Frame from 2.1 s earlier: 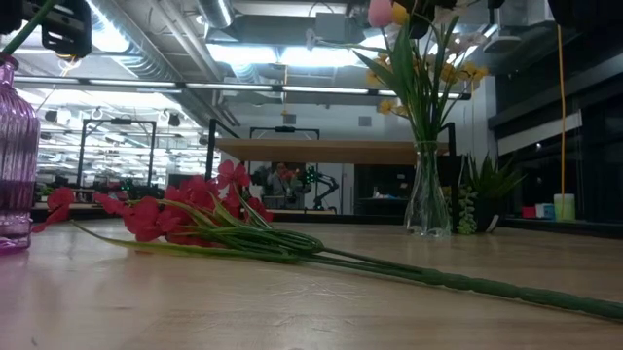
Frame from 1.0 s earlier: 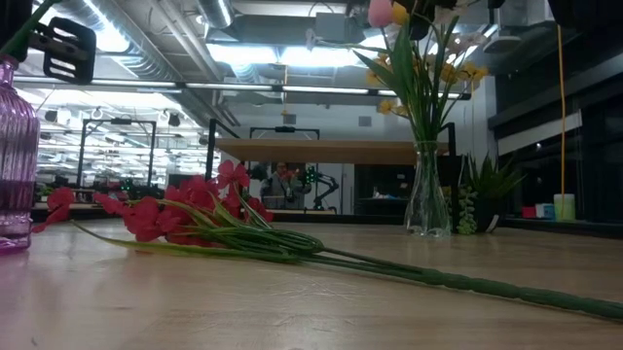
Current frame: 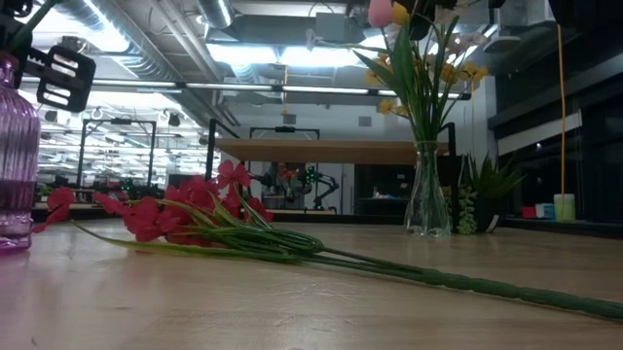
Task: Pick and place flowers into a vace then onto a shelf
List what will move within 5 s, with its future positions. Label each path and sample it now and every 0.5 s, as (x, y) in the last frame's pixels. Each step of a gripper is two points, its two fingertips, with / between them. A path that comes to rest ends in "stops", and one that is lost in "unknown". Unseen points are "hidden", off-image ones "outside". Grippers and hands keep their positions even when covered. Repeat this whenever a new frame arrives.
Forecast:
robot's left gripper: outside outside outside outside outside (13, 44)/outside (3, 22)/outside (13, 31)/outside (21, 33)/(7, 28) (6, 27)/(4, 27) outside

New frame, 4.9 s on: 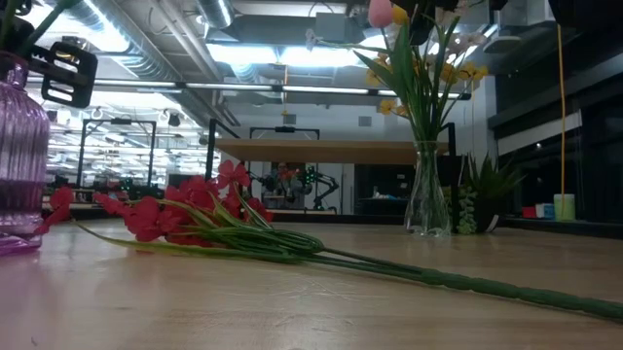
robot's left gripper: outside outside outside outside outside outside outside outside outside outside (62, 17)/(61, 17)

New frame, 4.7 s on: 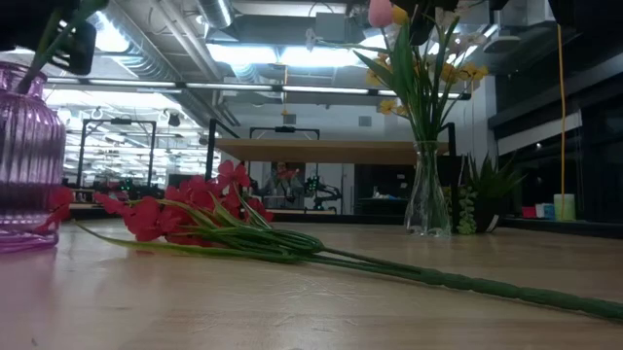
robot's left gripper: outside (34, 5)/(33, 4) (36, 30)/(33, 29) (43, 27)/(27, 21) (71, 1)/outside outside outside outside outside outside outside

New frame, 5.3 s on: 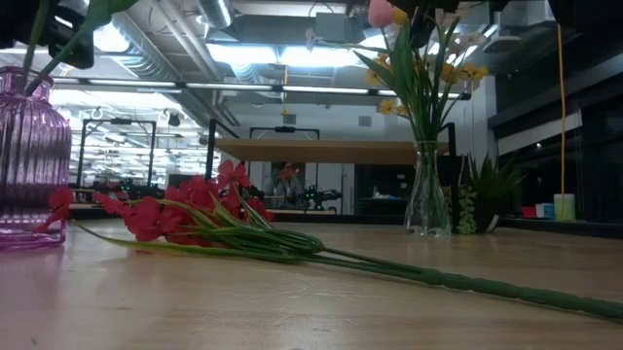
red artificial flower stem: (282, 243) (282, 243) (282, 243) (282, 243) (282, 243) (282, 243) (282, 243) (282, 243) (279, 242) (269, 240) (326, 222)
robot's right gripper: outside outside outside outside outside (341, 38)/(341, 39) (359, 131)/(368, 144) (390, 225)/(404, 235) (400, 303)/(409, 295) (399, 296)/(400, 296) (400, 247)/(400, 247)

